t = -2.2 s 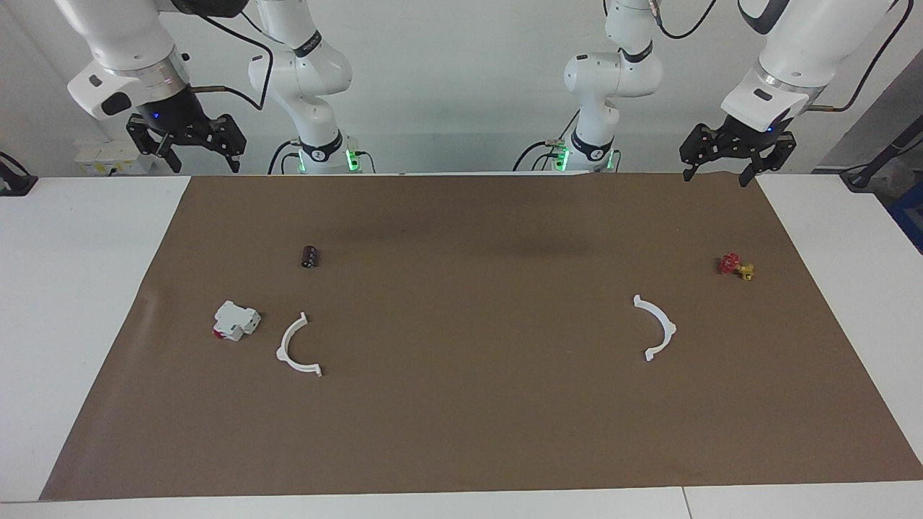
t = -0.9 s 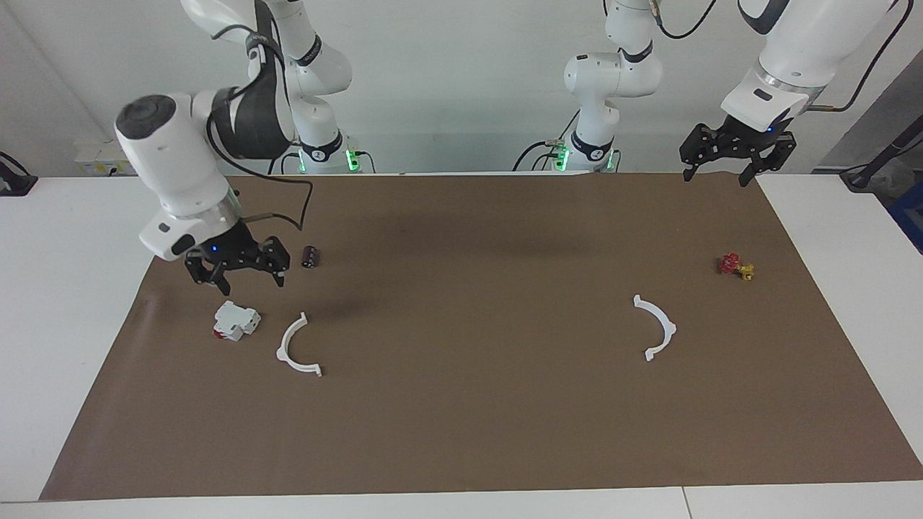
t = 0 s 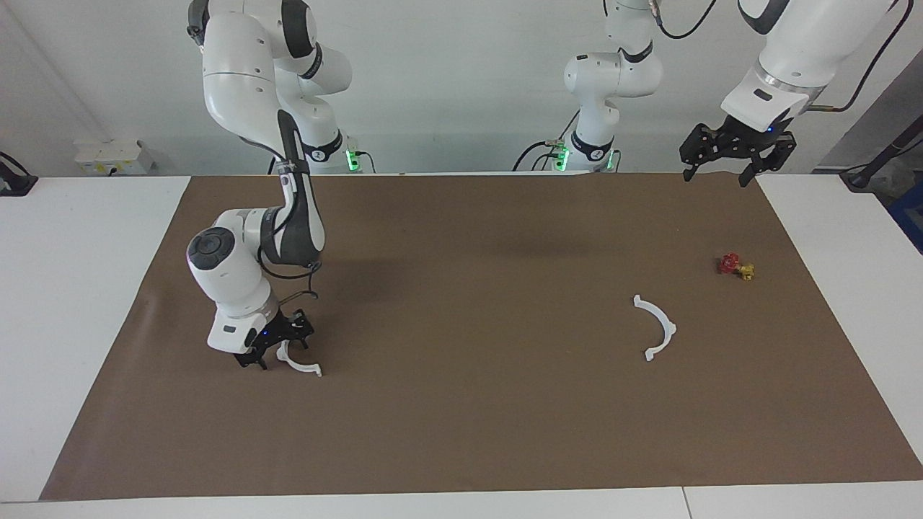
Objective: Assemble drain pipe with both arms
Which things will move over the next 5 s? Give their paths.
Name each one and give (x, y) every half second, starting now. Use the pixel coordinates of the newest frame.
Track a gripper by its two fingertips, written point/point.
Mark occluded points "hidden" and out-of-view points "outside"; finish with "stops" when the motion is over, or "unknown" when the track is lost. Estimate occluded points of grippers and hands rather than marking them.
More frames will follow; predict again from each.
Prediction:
white half-ring pipe clamp: (296, 346) (296, 346) (297, 340) (324, 324) (384, 303) (441, 286) (465, 294) stops
robot's left gripper: (691, 176)/(743, 180) (691, 176)/(743, 180) (691, 176)/(743, 180) (691, 176)/(743, 180) (691, 176)/(743, 180) (691, 176)/(743, 180) (689, 182)/(741, 186) (686, 205)/(733, 208) (677, 239)/(721, 242) (669, 284)/(709, 285) (658, 312)/(696, 313)
robot's right gripper: (264, 365)/(303, 346) (265, 363)/(295, 347) (277, 358)/(285, 353) (306, 331)/(316, 327) (385, 297)/(395, 297) (430, 282)/(438, 283) (450, 295)/(458, 295) stops

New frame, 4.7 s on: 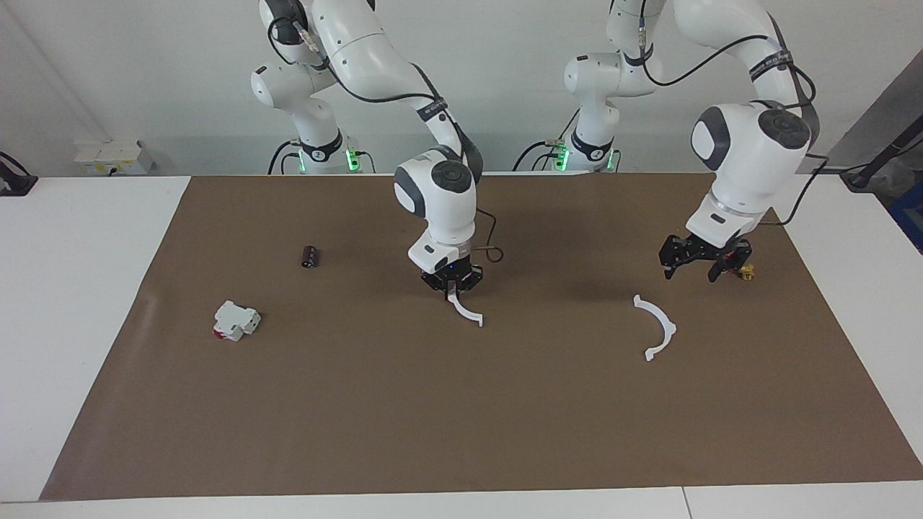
white half-ring pipe clamp: (658, 327) (658, 327) (658, 327) (658, 327) (643, 325) (590, 316) (538, 304) (516, 297) (506, 295) (500, 295) (498, 296)
robot's left gripper: (663, 299)/(702, 301) (658, 322)/(695, 323) (659, 330)/(694, 331) (668, 333)/(680, 334) (652, 329)/(661, 330) (583, 322)/(592, 323) (536, 307)/(544, 308) (523, 302)/(531, 303) (511, 298)/(520, 298) stops
robot's right gripper: (447, 298)/(455, 298) (445, 298)/(456, 298) (435, 295)/(469, 295) (367, 283)/(412, 285) (276, 260)/(325, 260) (215, 235)/(265, 236) (171, 176)/(224, 180) (174, 168)/(228, 172) (181, 174)/(234, 177) stops

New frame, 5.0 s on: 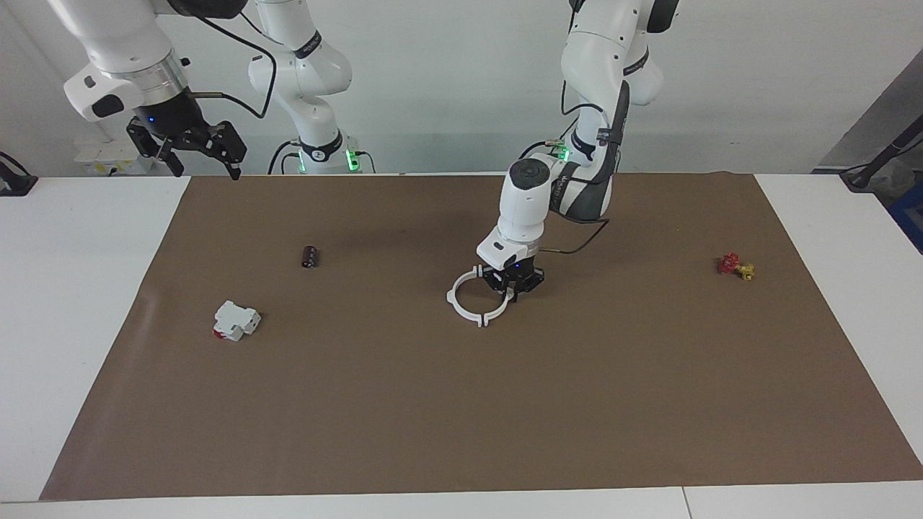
robot's left gripper: (504, 300)/(513, 300) (503, 300)/(511, 301) (502, 301)/(511, 301) (503, 301)/(511, 301) (502, 301)/(511, 301) (502, 301)/(511, 301) (502, 301)/(511, 302) (495, 301)/(516, 302) (495, 293)/(533, 294) (554, 276)/(595, 274) (625, 258)/(668, 258)

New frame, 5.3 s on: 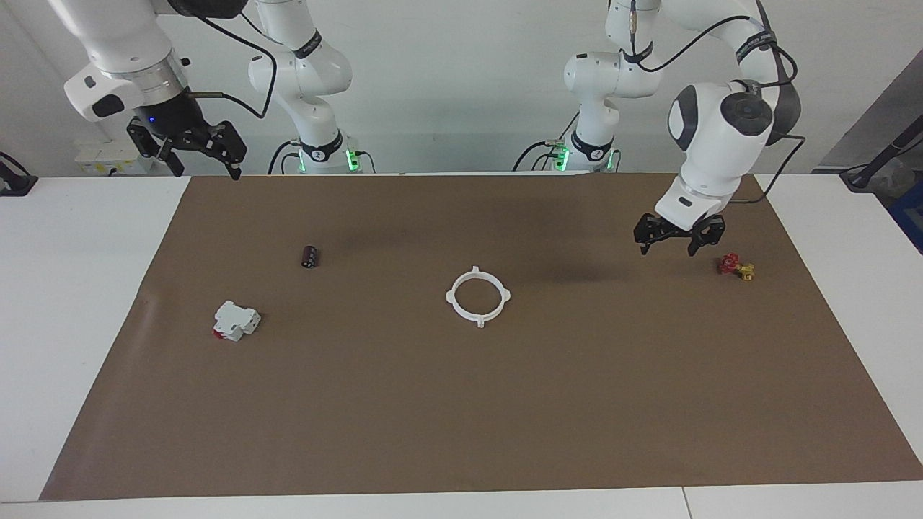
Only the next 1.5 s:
robot's left gripper: (668, 243)/(712, 244) (712, 207)/(762, 207) (730, 178)/(784, 178) (722, 177)/(774, 178)

